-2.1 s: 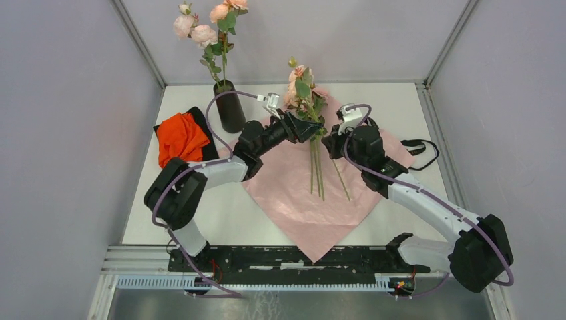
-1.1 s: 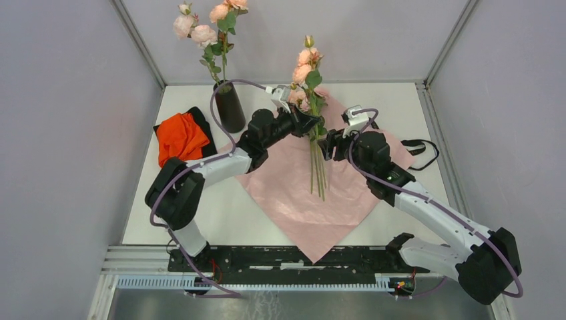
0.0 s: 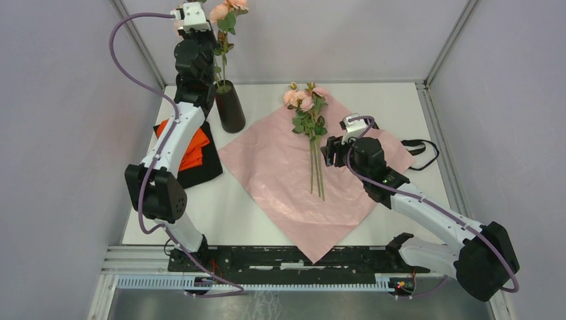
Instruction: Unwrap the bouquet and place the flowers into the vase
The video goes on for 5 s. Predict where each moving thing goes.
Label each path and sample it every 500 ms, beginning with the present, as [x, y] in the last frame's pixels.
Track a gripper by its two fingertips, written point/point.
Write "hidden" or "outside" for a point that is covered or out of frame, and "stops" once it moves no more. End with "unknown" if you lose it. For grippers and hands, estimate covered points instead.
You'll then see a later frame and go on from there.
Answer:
peach rose stem: [205, 16] [212, 22] [217, 40] [222, 57] stops
pink rose stem: [315, 133] [315, 133] [315, 133] [315, 133] [315, 133] [314, 133] [314, 106] [311, 104] [308, 103] stops
robot's left gripper: [205, 17]/[205, 17] [210, 33]/[210, 33] [201, 44]/[225, 41] [205, 74]/[231, 70] [208, 89]/[234, 85] [235, 107]/[260, 106] [270, 111]/[289, 111] [302, 116]/[312, 116] [319, 116]/[322, 116] [316, 116]/[321, 116] [315, 117]/[316, 118]
robot's right gripper: [321, 148]/[336, 143] [322, 149]/[337, 144] [322, 151]/[336, 146] [320, 153]/[334, 149] [318, 159]/[327, 157] [320, 157]/[320, 157] [322, 135]/[322, 135] [320, 134]/[320, 134] stops

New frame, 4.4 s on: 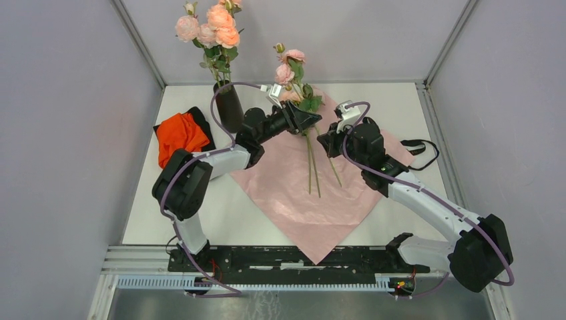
pink rose stem: [306, 104] [307, 101] [288, 86] [241, 53] [201, 34] [195, 32] [202, 40] [207, 59] [210, 67] stops
robot's left gripper: [316, 116]/[322, 116] [315, 118]/[317, 118] [312, 117]/[312, 117] [259, 70]/[259, 70] [205, 48]/[205, 48] [198, 33]/[198, 33] [205, 48]/[206, 48] [199, 64]/[223, 59] [203, 85]/[225, 80] [212, 87]/[233, 83] [216, 86]/[237, 82]
robot's right gripper: [318, 137]/[318, 137] [318, 136]/[318, 136] [312, 140]/[327, 133] [313, 140]/[331, 133] [312, 142]/[329, 135] [311, 142]/[328, 136] [311, 144]/[328, 137] [310, 147]/[326, 141] [309, 155]/[321, 151] [314, 156]/[314, 156] [313, 151]/[313, 151]

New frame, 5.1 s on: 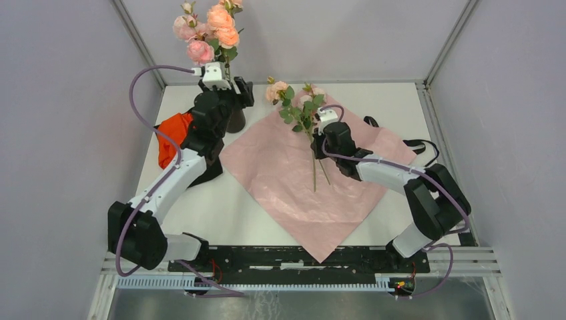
peach rose stem with bud: [297, 123] [299, 93] [296, 87] [284, 75] [271, 63] [254, 50] [213, 35] [202, 28] [200, 23] [199, 23] [201, 47]
robot's left gripper: [229, 84]/[251, 82] [279, 96]/[293, 99] [300, 101]/[307, 103] [307, 95]/[308, 95] [309, 97]/[309, 97] [259, 54]/[259, 54] [222, 38]/[222, 38] [203, 27]/[203, 27] [199, 17]/[199, 17] [208, 32]/[208, 32] [214, 46]/[216, 46]
robot's right gripper: [313, 145]/[313, 145] [319, 128]/[319, 128] [319, 128]/[319, 128] [316, 131]/[316, 131] [311, 134]/[325, 128] [313, 134]/[329, 128] [311, 138]/[326, 132] [310, 141]/[325, 135] stops

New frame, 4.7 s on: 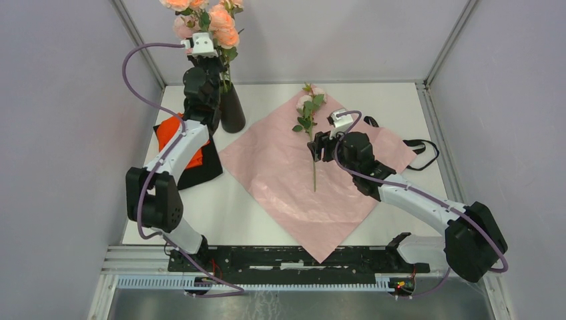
peach rose stem with bud: [201, 35] [201, 57] [202, 64] [202, 65] stops
pale pink rose stem: [310, 129] [310, 129] [310, 129] [311, 129] [311, 128] [311, 128] [308, 113] [298, 105] [299, 98] [300, 82] [271, 41]
robot's left gripper: [213, 41]/[213, 41] [202, 49]/[229, 46] [207, 65]/[234, 62] [211, 79]/[236, 76] [213, 91]/[238, 89] [223, 105]/[248, 103] [247, 112]/[270, 113] [290, 116]/[303, 117] [305, 111]/[305, 111] [306, 109]/[306, 109] [275, 52]/[275, 52]
robot's right gripper: [308, 143]/[323, 137] [308, 144]/[322, 138] [309, 144]/[324, 138] [308, 144]/[322, 140] [309, 146]/[321, 143] [313, 151]/[315, 150] [316, 142]/[316, 142] [312, 132]/[312, 132] [310, 134]/[310, 134] [310, 135]/[320, 130] [316, 136]/[327, 132]

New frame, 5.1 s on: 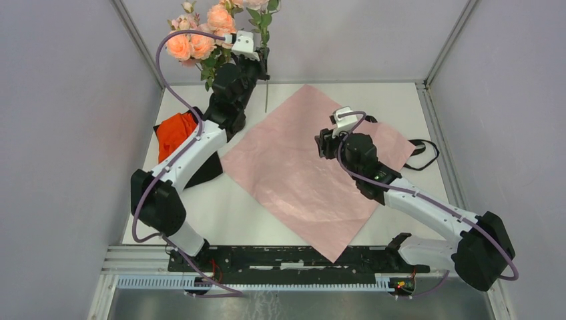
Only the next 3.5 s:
peach rose stem with bud: [202, 69] [202, 68] [199, 66] [199, 67] [200, 68] [193, 74] [184, 79] [184, 79]
pale pink rose stem: [263, 31] [220, 20] [211, 22] [214, 34] [218, 45] [225, 58] [228, 71] [229, 72]
robot's left gripper: [266, 48]/[266, 48] [221, 36]/[221, 36] [207, 28]/[207, 28] [217, 42]/[217, 42] [222, 56]/[222, 56] [222, 73]/[230, 72] [218, 80]/[243, 79] [227, 84]/[252, 85]
robot's right gripper: [315, 136]/[327, 132] [315, 140]/[326, 136] [315, 142]/[325, 138] [315, 143]/[325, 139] [315, 144]/[324, 140] stops

